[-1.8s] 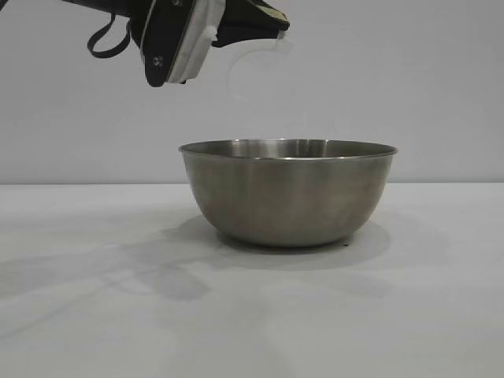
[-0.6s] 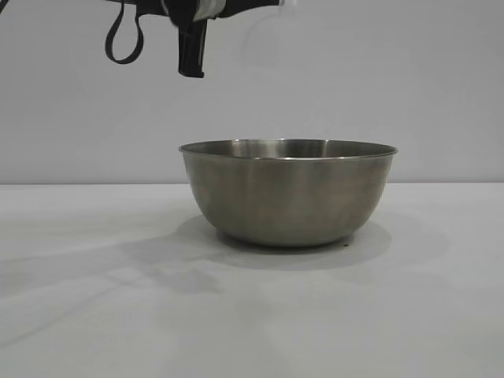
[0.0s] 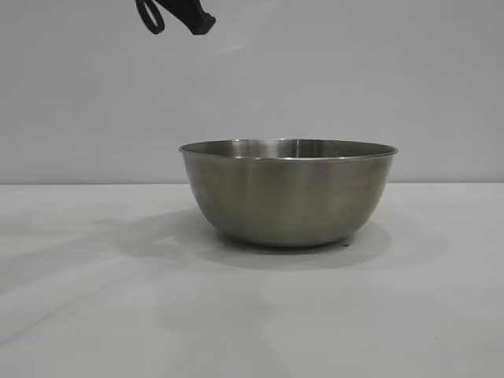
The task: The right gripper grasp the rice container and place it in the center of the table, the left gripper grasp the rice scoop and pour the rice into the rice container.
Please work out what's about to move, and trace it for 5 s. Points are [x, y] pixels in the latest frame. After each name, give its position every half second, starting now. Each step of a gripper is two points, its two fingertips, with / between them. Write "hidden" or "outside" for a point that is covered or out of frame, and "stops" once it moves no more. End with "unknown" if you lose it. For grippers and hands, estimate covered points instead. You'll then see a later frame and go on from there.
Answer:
clear plastic measuring cup: [238, 19] [193, 42] [163, 86] [139, 134] [122, 156] [113, 168] [118, 183] [124, 191] [129, 191] stops
left gripper: [230, 0]/[225, 0] [188, 21]/[181, 21] [159, 62]/[151, 61] [137, 108]/[128, 106] [121, 133]/[113, 131] [112, 145]/[104, 143] [114, 159]/[106, 157] [116, 166]/[98, 160] [115, 168]/[86, 154] [111, 168]/[85, 153] [99, 156]/[74, 140]

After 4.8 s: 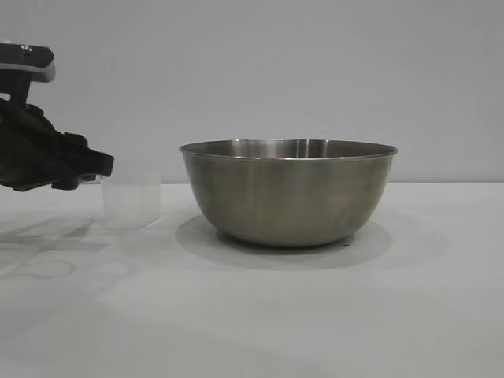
left gripper: [109, 165]/[83, 150] [83, 143]/[59, 124] [64, 102]/[39, 81] outside outside outside outside outside outside outside outside

